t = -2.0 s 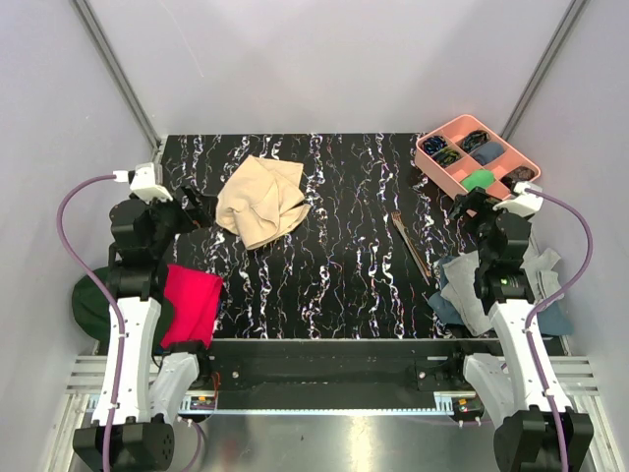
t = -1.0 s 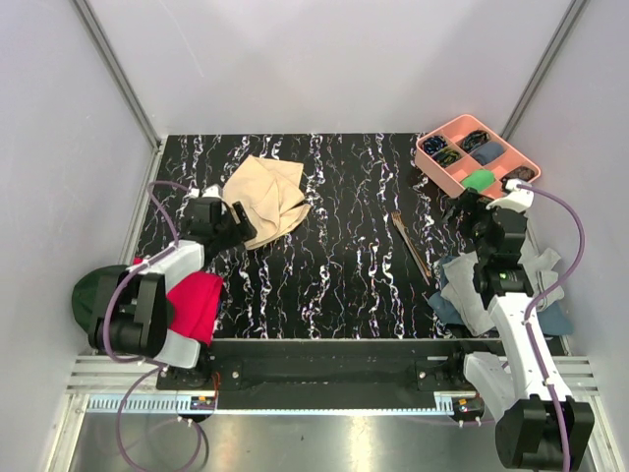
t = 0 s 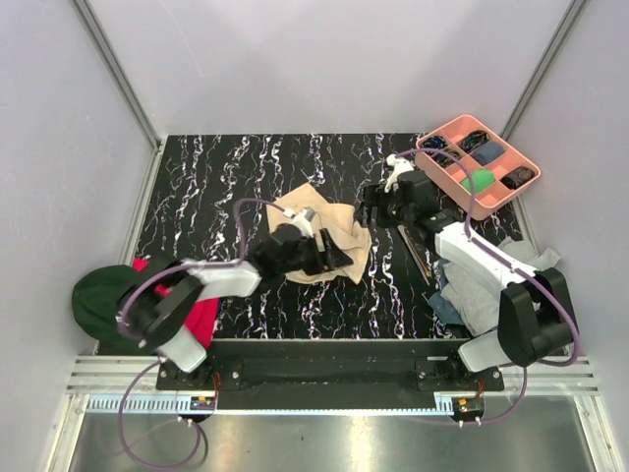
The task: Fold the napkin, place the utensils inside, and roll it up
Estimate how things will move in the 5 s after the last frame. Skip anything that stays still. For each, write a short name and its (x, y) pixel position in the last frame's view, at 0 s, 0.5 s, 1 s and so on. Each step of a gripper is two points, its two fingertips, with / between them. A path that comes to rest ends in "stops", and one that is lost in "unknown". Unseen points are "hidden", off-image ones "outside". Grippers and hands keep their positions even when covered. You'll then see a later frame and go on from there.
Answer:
beige cloth napkin: (319, 238) (320, 238) (320, 239) (320, 240) (321, 241) (321, 237) (322, 238) (323, 241) (323, 241) (320, 238) (298, 230)
robot's left gripper: (335, 263)/(351, 259) (282, 239)/(299, 236) (312, 235)/(328, 234) (320, 239)/(334, 238) (337, 237)/(337, 237) (294, 193)/(294, 193) (332, 226)/(344, 224) (322, 230)/(341, 230) (335, 231)/(349, 232) (321, 216)/(321, 216) (233, 220)/(233, 220)
robot's right gripper: (355, 215)/(378, 213) (334, 240)/(356, 235) (346, 247)/(369, 244) (347, 249)/(369, 247) (349, 254)/(371, 252) (349, 250)/(371, 249) (349, 249)/(372, 249) (362, 242)/(387, 244) (361, 245)/(385, 247) (359, 249)/(383, 250) (351, 245)/(374, 247)

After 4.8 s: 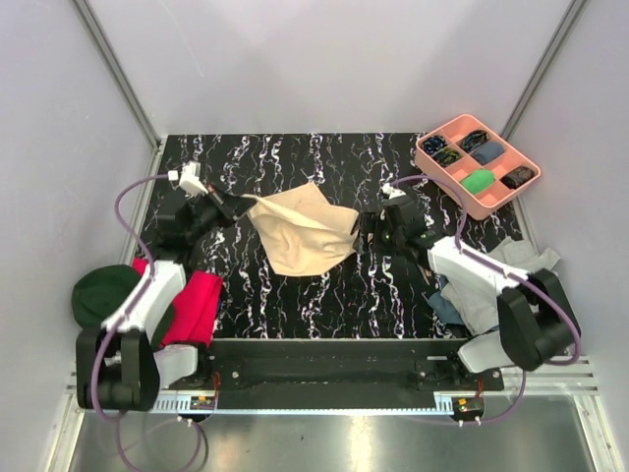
beige cloth napkin: (301, 229) (293, 232) (288, 234) (288, 234) (288, 234) (283, 185) (285, 175) (292, 198) (288, 172) (285, 153) (295, 188)
robot's left gripper: (254, 200)/(254, 200) (221, 241)/(221, 241) (213, 248)/(213, 248) (213, 249)/(213, 249) (213, 249)/(213, 249) (188, 156)/(188, 156) (182, 143)/(182, 143) (185, 126)/(185, 126) (191, 125)/(191, 125) (170, 117)/(170, 117) (169, 111)/(169, 111)
robot's right gripper: (354, 246)/(378, 247) (355, 234)/(377, 240) (352, 230)/(369, 238) (349, 219)/(364, 228) (353, 227)/(354, 227) (369, 152)/(369, 152) (409, 143)/(409, 143) (401, 112)/(401, 112) (378, 91)/(378, 91) (411, 81)/(411, 81) (408, 75)/(408, 75)

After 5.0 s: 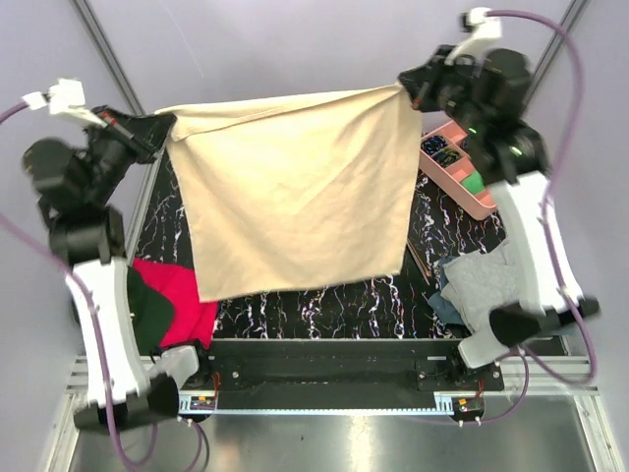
beige cloth napkin: (296, 191) (309, 238) (312, 235) (314, 233) (314, 233) (314, 233) (314, 233) (314, 233) (311, 232) (308, 230) (307, 229)
robot's left gripper: (172, 112)/(172, 112) (202, 180)/(218, 160) (196, 158)/(222, 146) (195, 194)/(225, 185) (195, 191)/(225, 182) (196, 191)/(226, 183) (197, 191)/(226, 183) (197, 191)/(226, 182) (198, 191)/(227, 182) (206, 193)/(233, 183) (292, 212)/(314, 212)
robot's right gripper: (401, 76)/(401, 76) (335, 142)/(354, 143) (359, 173)/(380, 175) (395, 267)/(412, 274) (417, 275)/(426, 281) (418, 278)/(426, 284) (417, 277)/(421, 279) (418, 278)/(418, 278) (413, 263)/(413, 263) (358, 236)/(358, 236) (362, 216)/(372, 222)

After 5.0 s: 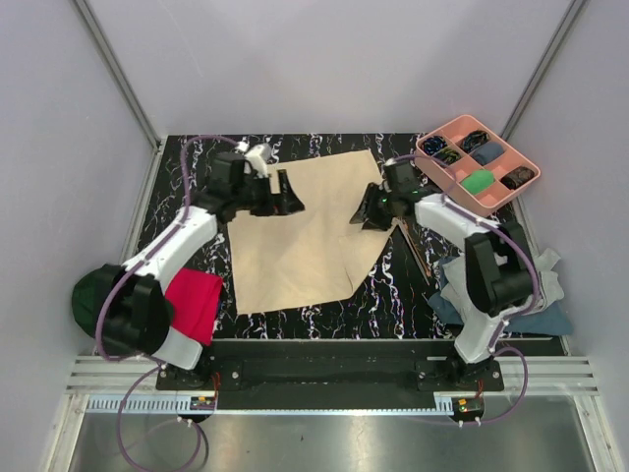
beige cloth napkin: (307, 229) (307, 229) (307, 229) (307, 229) (307, 229) (306, 228) (294, 221) (284, 214) (280, 211) (277, 209) (273, 208)
robot's left gripper: (279, 207)/(302, 206) (339, 239)/(350, 240) (337, 239)/(346, 240) (339, 236)/(347, 238) (344, 237)/(345, 237) (346, 235)/(346, 235) (292, 200)/(292, 200) (246, 181)/(246, 181) (233, 177)/(233, 177) (231, 173)/(231, 173) (223, 167)/(223, 167)
robot's right gripper: (352, 221)/(362, 226) (397, 209)/(408, 216) (395, 216)/(406, 224) (394, 218)/(405, 225) (393, 220)/(405, 228) stops

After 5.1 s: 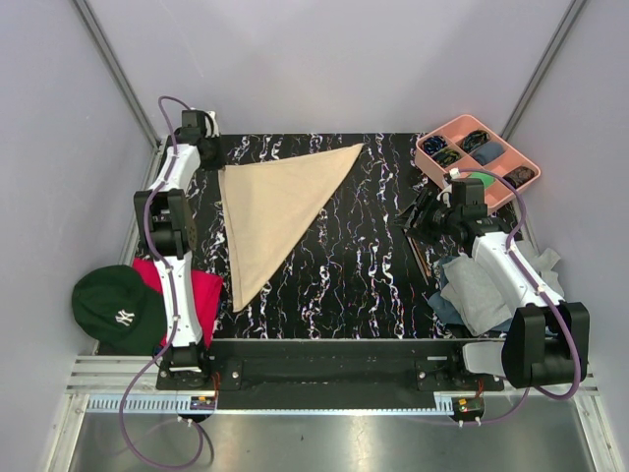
beige cloth napkin: (273, 207) (268, 205) (263, 202) (258, 199) (253, 198) stops
robot's left gripper: (222, 168)/(222, 168) (215, 165)/(215, 165) (210, 164)/(210, 164) (202, 166)/(202, 166) (198, 165)/(198, 165) (193, 164)/(193, 164) (195, 161)/(195, 161) (191, 151)/(191, 151) (189, 151)/(189, 151) (180, 170)/(204, 161) (206, 149)/(234, 142)
robot's right gripper: (392, 223)/(405, 232) (392, 222)/(405, 232) (392, 222)/(405, 232) (392, 223)/(405, 232) (392, 223)/(405, 232) (392, 223)/(405, 233) (392, 226)/(405, 235) (392, 227)/(404, 237) (392, 228)/(404, 237) (391, 232)/(403, 242) (353, 214)/(366, 219)

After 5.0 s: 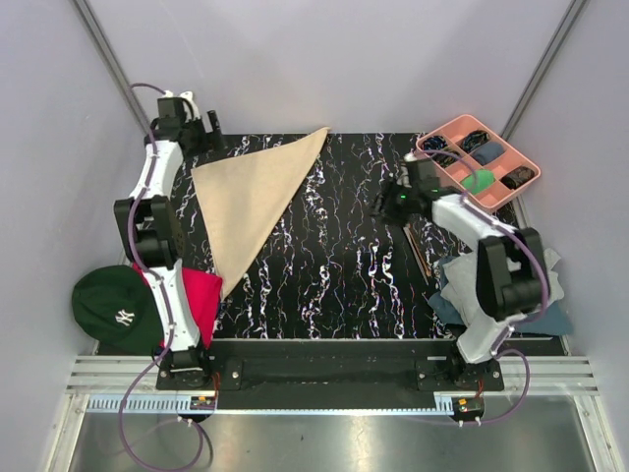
beige cloth napkin: (250, 197) (250, 197) (250, 197) (250, 197) (250, 197) (262, 201) (286, 209) (307, 217) stops
robot's left gripper: (198, 152)/(225, 145) (215, 182)/(245, 175) (212, 188)/(245, 186) (213, 189)/(245, 187) (213, 189)/(245, 187) (211, 188)/(244, 186) (213, 189)/(245, 186) (215, 194)/(247, 190) (214, 200)/(239, 189) stops
robot's right gripper: (366, 215)/(379, 221) (302, 218)/(311, 223) (287, 208)/(294, 213) (284, 207)/(288, 210) (286, 208)/(286, 208) (293, 210)/(293, 210) (338, 224)/(338, 224) (364, 218)/(376, 222) (409, 247)/(419, 249) (410, 251)/(416, 252) (412, 252)/(414, 252)

